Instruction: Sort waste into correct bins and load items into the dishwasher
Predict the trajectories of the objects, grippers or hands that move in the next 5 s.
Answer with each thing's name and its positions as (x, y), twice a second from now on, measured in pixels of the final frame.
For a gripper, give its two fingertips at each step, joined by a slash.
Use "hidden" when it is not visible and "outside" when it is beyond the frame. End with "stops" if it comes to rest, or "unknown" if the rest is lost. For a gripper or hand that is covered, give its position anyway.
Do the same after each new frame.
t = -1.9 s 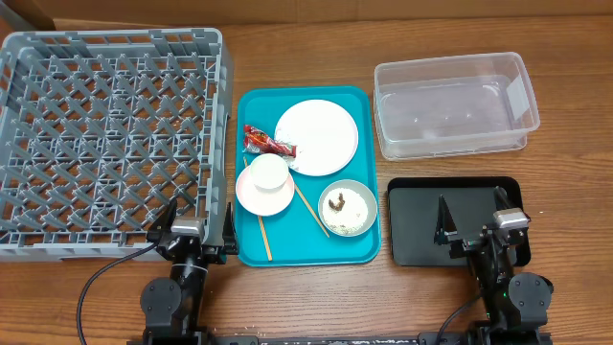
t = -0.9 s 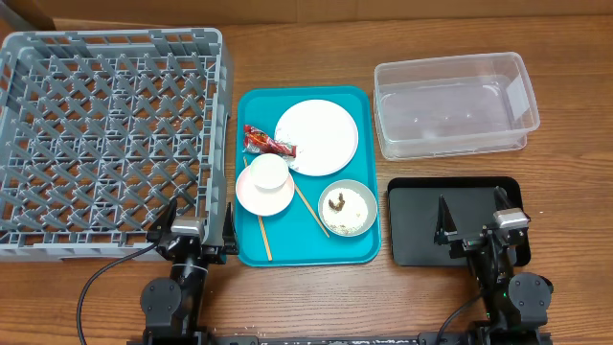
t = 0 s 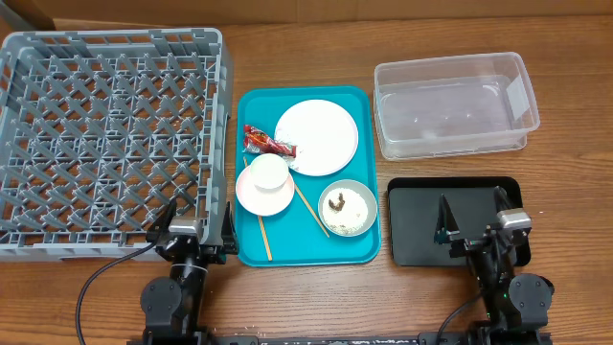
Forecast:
white cup: (269, 172) (269, 172) (269, 172) (269, 172) (269, 172) (270, 173) (278, 177) (294, 158) (310, 139) (326, 121) (326, 121)
robot's left gripper: (177, 202)/(228, 205) (165, 220)/(219, 219) (164, 213)/(217, 206) (172, 212)/(224, 203) (140, 214)/(191, 193) (145, 213)/(194, 192) (145, 213)/(194, 192) (168, 188)/(211, 174) (267, 121)/(291, 144) (307, 109)/(317, 148) (329, 119)/(334, 150)
robot's right gripper: (443, 196)/(494, 190) (448, 189)/(499, 185) (440, 155)/(489, 159) (398, 140)/(432, 137) (304, 158)/(337, 150) (283, 174)/(307, 171) (297, 177)/(298, 177) (340, 117)/(340, 117) (346, 119)/(346, 119) (342, 122)/(342, 122) (341, 124)/(341, 124)

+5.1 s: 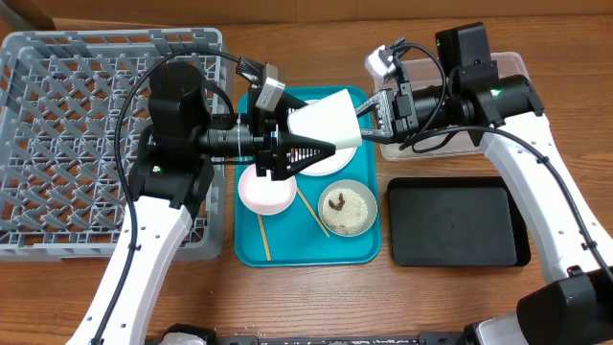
white cup: (326, 121) (327, 117) (275, 128) (170, 155) (125, 190) (138, 196) stops
red wrapper: (268, 143) (268, 143) (268, 143) (268, 143) (268, 143) (268, 143) (268, 143) (268, 143) (268, 140) (265, 128) (299, 92)
crumpled white napkin: hidden hidden hidden (286, 149) (286, 149) (286, 149) (286, 149) hidden hidden (285, 128) (292, 95)
robot's left gripper: (329, 119)/(333, 149) (329, 115)/(334, 143) (293, 116)/(304, 131) (158, 173)/(184, 160) (108, 202)/(134, 183) (120, 207)/(158, 176) (121, 203)/(163, 174) stops
robot's right gripper: (341, 124)/(341, 124) (342, 123)/(341, 124) (355, 122)/(371, 133) (456, 123)/(486, 138) (474, 131)/(505, 147) (467, 121)/(500, 136) (342, 110)/(379, 97) (281, 162)/(310, 147) (278, 153)/(307, 143) (293, 155)/(298, 154) (326, 127)/(326, 127)

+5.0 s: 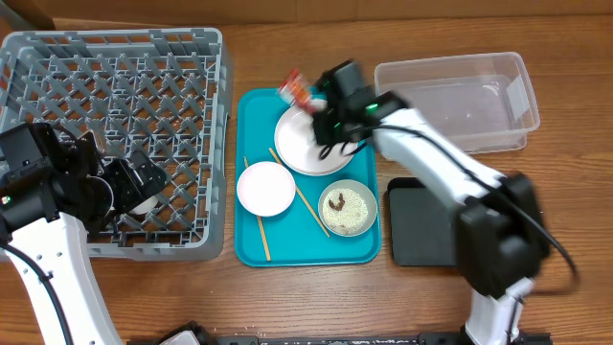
red wrapper: (299, 92) (433, 46) (417, 74) (401, 103) (395, 114) stops
crumpled white napkin: (292, 95) (421, 46) (426, 79) (431, 112) (433, 126) (433, 126) (433, 126) (433, 126) hidden (433, 126) (433, 126)
grey bowl: (347, 208) (347, 208) (347, 208) (347, 208) (347, 208) (347, 208) (348, 209) (362, 207) (403, 187) (421, 195) (434, 197)
white rice: (346, 211) (346, 211) (346, 211) (346, 211) (346, 211) (346, 211) (347, 212) (362, 211) (407, 192) (428, 210) (437, 228)
brown food scrap: (336, 202) (336, 202) (336, 202) (336, 202) hidden hidden hidden hidden hidden (432, 205) (451, 217)
robot's left gripper: (122, 204)/(164, 175) (122, 203)/(164, 175) (123, 201)/(166, 174) (183, 185)/(231, 184) (177, 193)/(232, 201) (159, 191)/(218, 199) (166, 185)/(222, 189) (166, 185)/(222, 189) (166, 182)/(222, 186) stops
robot's right gripper: (326, 127)/(326, 127) (437, 104)/(437, 104) (427, 106)/(459, 112) (443, 132)/(482, 140) (344, 202)/(375, 193) (317, 220)/(335, 214) (321, 230)/(326, 228) (331, 216)/(331, 216) (387, 171)/(387, 171) (413, 186)/(413, 186) (441, 182)/(441, 183)

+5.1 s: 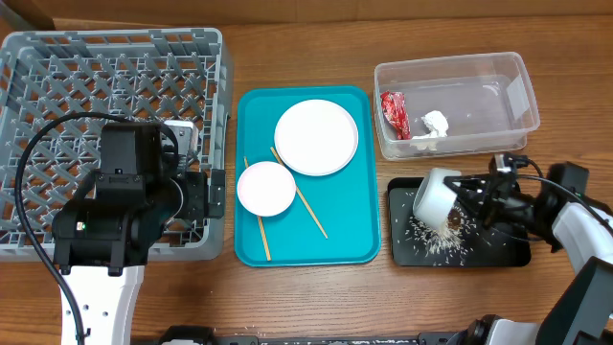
grey bowl: (436, 197) (452, 194) (451, 193) (448, 193) (444, 191) (432, 180) (379, 153) (325, 129) (319, 134) stops
robot's left gripper: (166, 180)/(222, 184) (166, 180)/(222, 184) (166, 180)/(222, 184) (166, 180)/(222, 184) (166, 180)/(223, 184) (166, 179)/(222, 183) (166, 177)/(222, 182) (166, 178)/(222, 181) (166, 178)/(223, 181) (166, 178)/(223, 181) (180, 170)/(234, 172)
robot's right gripper: (445, 182)/(445, 182) (466, 178)/(466, 178) (468, 177)/(468, 177) (467, 178)/(467, 178) (450, 180)/(450, 180) (421, 181)/(421, 181) (364, 144)/(364, 144) (312, 151)/(313, 150) (294, 162)/(319, 147) (290, 188)/(311, 183) (320, 176)/(341, 174)

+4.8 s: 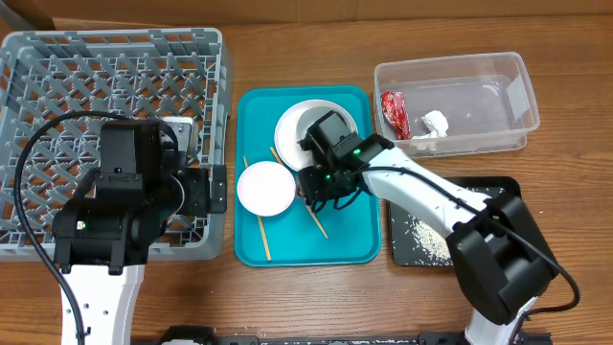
pink bowl: (266, 188) (266, 188) (266, 188) (264, 188) (214, 121) (163, 90) (147, 93) (146, 95) (146, 95) (144, 97) (137, 109)
robot's left gripper: (170, 175)/(226, 178) (233, 167)/(282, 177) (276, 199)/(307, 206) (291, 197)/(292, 197) (245, 113)/(246, 113) (168, 90)/(169, 90) (146, 97)/(146, 97) (105, 123)/(108, 110) (128, 91)/(135, 90) (192, 93)/(192, 93) (165, 106)/(165, 106)
robot's right gripper: (301, 194)/(320, 191) (403, 148)/(432, 156) (463, 153)/(495, 173) (463, 154)/(495, 174) (462, 156)/(494, 176) (462, 159)/(494, 179) (462, 160)/(494, 181) stops

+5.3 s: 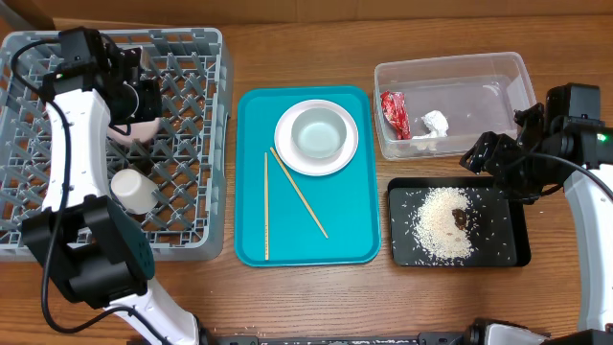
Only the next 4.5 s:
grey bowl: (318, 132) (318, 132) (318, 132) (319, 129) (281, 96) (213, 60) (196, 72) (191, 86) (191, 93) hidden
robot's left gripper: (160, 106)/(160, 106) (213, 82)/(258, 90) (326, 128)/(353, 146) (330, 156)/(330, 156) (322, 99)/(322, 99) (213, 59)/(213, 59) (201, 68)/(201, 67) (159, 94)/(155, 75) (149, 71)/(175, 61) (220, 151)/(269, 140)
robot's right gripper: (461, 164)/(494, 184) (467, 168)/(513, 192) (467, 169)/(513, 193) stops

